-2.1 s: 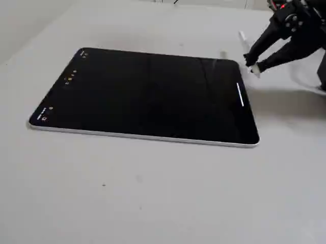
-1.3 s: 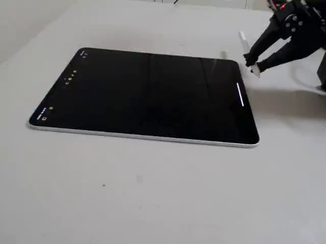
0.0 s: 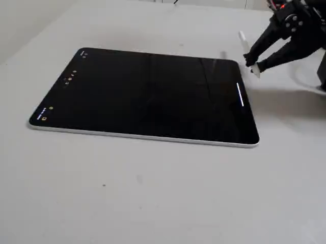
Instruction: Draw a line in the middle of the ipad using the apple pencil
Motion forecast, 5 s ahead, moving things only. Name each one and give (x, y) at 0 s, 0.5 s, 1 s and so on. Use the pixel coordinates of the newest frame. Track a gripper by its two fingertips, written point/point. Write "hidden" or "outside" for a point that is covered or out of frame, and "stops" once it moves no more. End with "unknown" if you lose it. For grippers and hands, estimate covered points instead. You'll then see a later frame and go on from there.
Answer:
white Apple Pencil: (250, 54) (230, 44) (204, 36) (154, 34) (119, 33) (109, 38) (113, 39) (121, 39) (138, 42) (156, 44) (161, 45)
black robot gripper: (248, 61)/(254, 70) (234, 57)/(239, 65) (206, 47)/(208, 52) (154, 48)/(155, 53) (118, 49)/(119, 54) (110, 56)/(111, 61) (113, 57)/(114, 62) (122, 58)/(123, 63) (140, 61)/(142, 66) (161, 64)/(163, 69) (167, 65)/(168, 70)

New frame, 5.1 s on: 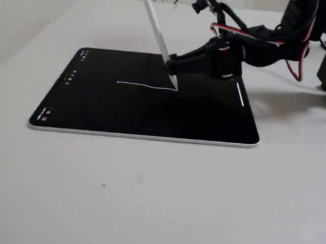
white Apple Pencil: (161, 45) (162, 45) (165, 27) (190, 1) (225, 12) (237, 40) (241, 56) stops
black robot gripper: (167, 65)/(169, 70) (167, 65)/(169, 70) (168, 40)/(169, 45) (188, 2)/(192, 6) (224, 15)/(230, 20) (239, 48)/(245, 58) (243, 63)/(249, 72) stops

